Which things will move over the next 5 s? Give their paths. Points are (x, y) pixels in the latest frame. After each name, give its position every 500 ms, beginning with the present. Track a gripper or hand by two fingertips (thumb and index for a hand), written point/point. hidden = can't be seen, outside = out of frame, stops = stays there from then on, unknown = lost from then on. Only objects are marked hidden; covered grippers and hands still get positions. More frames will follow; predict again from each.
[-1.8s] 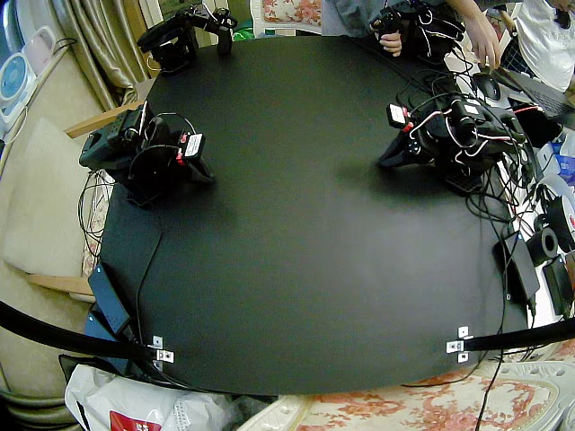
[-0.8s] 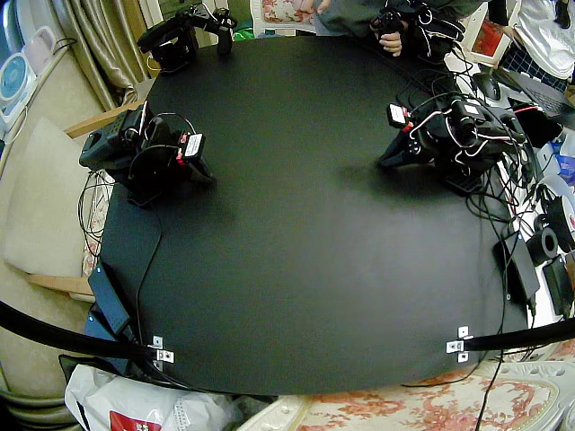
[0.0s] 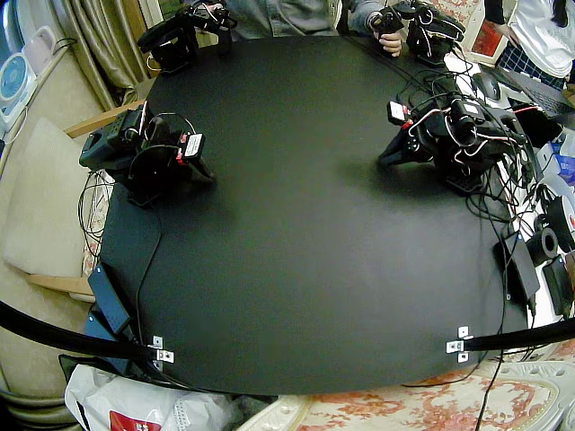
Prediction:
left gripper: (216, 180)/(212, 182) (215, 181)/(211, 184) (215, 182)/(212, 185) (215, 183)/(211, 185) (215, 182)/(211, 185) (215, 182)/(212, 185) (216, 182)/(212, 185) (217, 182)/(213, 185) (227, 159)/(224, 164) outside outside
operator's left hand: (221, 9)/(210, 13) (225, 23)/(235, 34) (226, 25)/(236, 37) (226, 25)/(236, 37) (226, 24)/(236, 36) (226, 24)/(236, 36) (226, 24)/(236, 35) (226, 23)/(236, 34) outside outside outside
second person's left hand: (516, 36)/(519, 48) (478, 32)/(481, 44) (497, 73)/(498, 91) (497, 71)/(498, 87) (497, 65)/(499, 80) outside outside outside outside outside outside
second person's right hand: outside outside outside outside outside outside (412, 47)/(420, 51) (294, 63)/(294, 75) (310, 13)/(319, 10) (384, 17)/(415, 132) (413, 29)/(450, 188)

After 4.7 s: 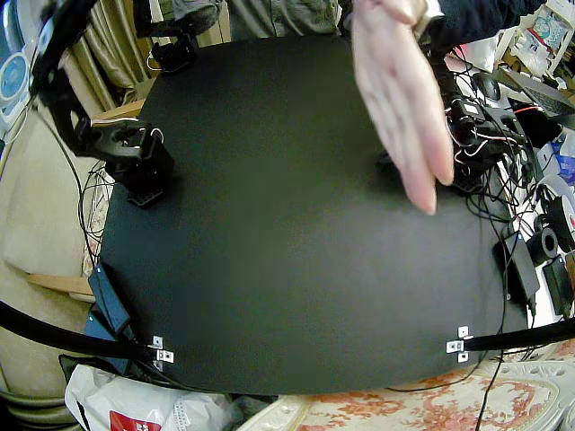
left gripper: outside (52, 181)/(27, 183) (69, 192)/(41, 198) (97, 55)/(82, 57) (114, 4)/(107, 1) (130, 5)/(125, 1) (146, 2)/(141, 0) (140, 10)/(134, 4) (114, 8)/(105, 3) (119, 33)/(111, 30) (177, 122)/(173, 120)
operator's left hand: outside outside outside outside outside outside outside outside outside (216, 0)/(226, 4) (219, 13)/(229, 21)
second person's right hand: (409, 20)/(447, 183) (415, 34)/(451, 190) outside outside outside outside outside outside outside outside outside

